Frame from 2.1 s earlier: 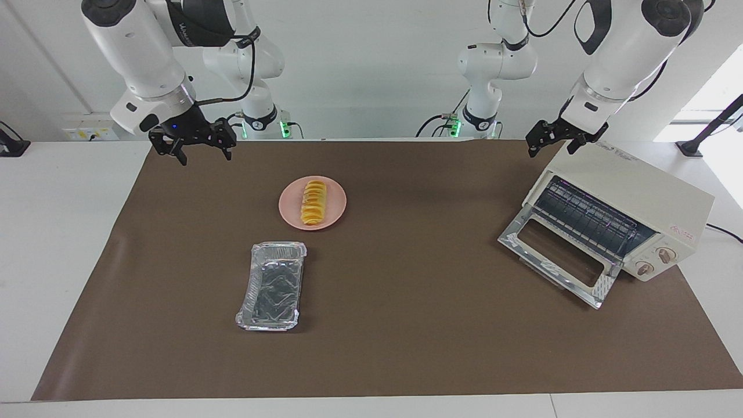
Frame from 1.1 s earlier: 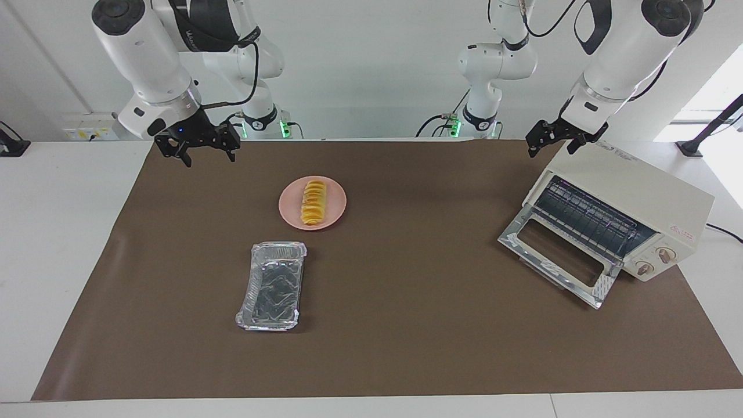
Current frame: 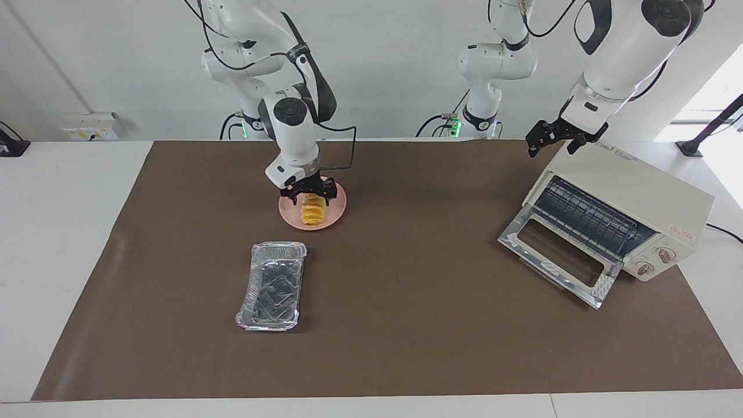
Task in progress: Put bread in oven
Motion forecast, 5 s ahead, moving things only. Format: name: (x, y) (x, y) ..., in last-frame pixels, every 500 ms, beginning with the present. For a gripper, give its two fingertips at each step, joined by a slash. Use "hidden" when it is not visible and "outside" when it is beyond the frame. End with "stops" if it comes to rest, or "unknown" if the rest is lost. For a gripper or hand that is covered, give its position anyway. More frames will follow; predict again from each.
yellow ridged bread: (313, 202) (313, 202) (313, 203) (311, 198) (285, 221) (271, 262) (271, 286) (274, 296) stops
robot's right gripper: (296, 203)/(326, 205) (297, 208)/(326, 210) (305, 211)/(319, 212) (308, 207)/(312, 208) (274, 230)/(279, 230) (268, 276)/(273, 276) (267, 299)/(271, 300) (270, 307)/(275, 307) (257, 303)/(288, 304) (230, 296)/(267, 294) (223, 305)/(258, 300)

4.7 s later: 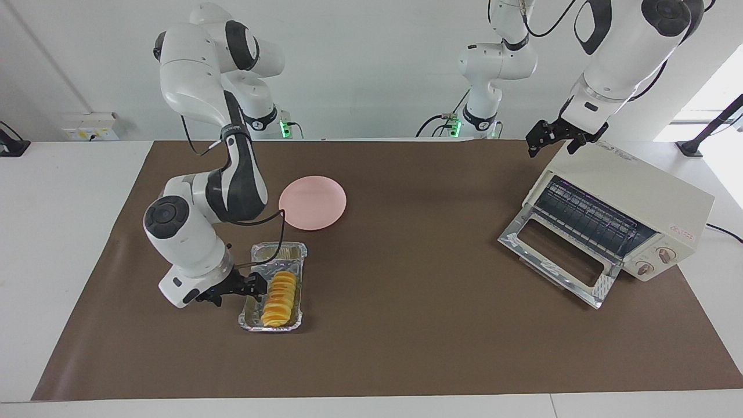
yellow ridged bread: (279, 298) (279, 298) (279, 297) (284, 289) (335, 261) (414, 238) (430, 239) stops
aluminium foil tray: (274, 286) (274, 286) (274, 284) (278, 276) (330, 248) (412, 225) (427, 227) stops
robot's right gripper: (219, 303)/(256, 299) (227, 302)/(257, 299) (250, 298)/(252, 298) (248, 291)/(249, 291) (305, 258)/(305, 258) (398, 232)/(399, 232) (401, 239)/(401, 239) (398, 238)/(406, 238) (373, 232)/(405, 233) (278, 237)/(314, 241) (199, 211)/(240, 206)

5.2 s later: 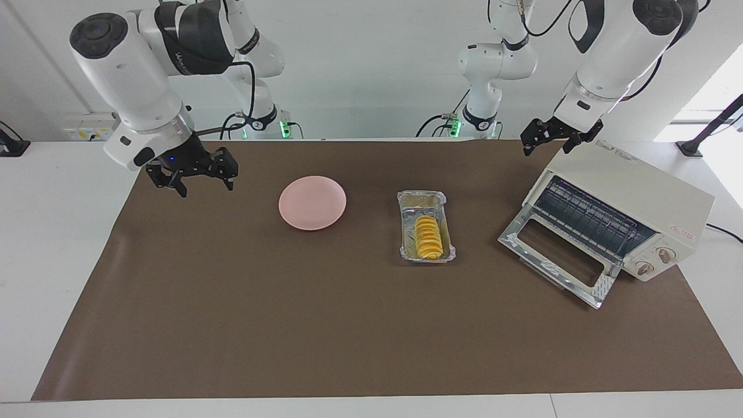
yellow ridged bread: (428, 237) (428, 237) (428, 237) (428, 237) (428, 237) (428, 237) (434, 235) (495, 239) (571, 239) (595, 233) (598, 226)
aluminium foil tray: (425, 226) (425, 226) (425, 226) (425, 226) (425, 226) (425, 226) (428, 226) (485, 230) (557, 232) (581, 227) (588, 219)
robot's left gripper: (528, 153)/(564, 150) (482, 155)/(520, 159) (412, 212)/(446, 214) (384, 219)/(414, 219) (387, 222)/(408, 222) (392, 224)/(402, 224) (399, 224)/(400, 224) (452, 227)/(452, 227) (535, 240)/(536, 240) (557, 236)/(557, 235) (564, 227)/(564, 227)
robot's right gripper: (186, 193)/(229, 187) (185, 172)/(228, 167) (186, 164)/(228, 159) (179, 152)/(221, 149) stops

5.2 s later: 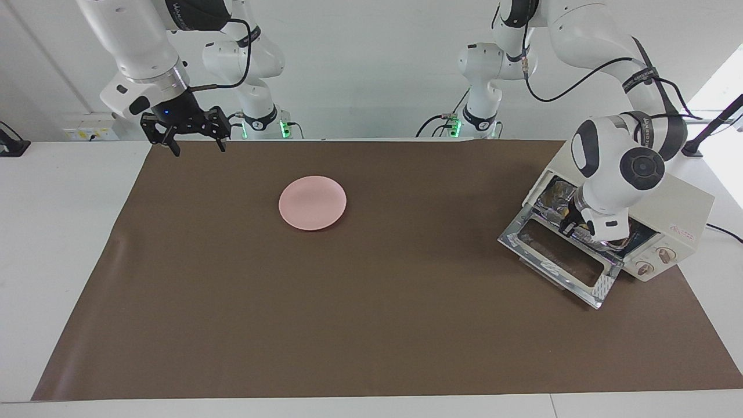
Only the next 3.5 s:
robot's left gripper: (565, 225)/(565, 224) (564, 222)/(564, 221) (563, 236)/(575, 219) (570, 234)/(593, 211) (566, 182)/(601, 172) (552, 153)/(590, 150) stops

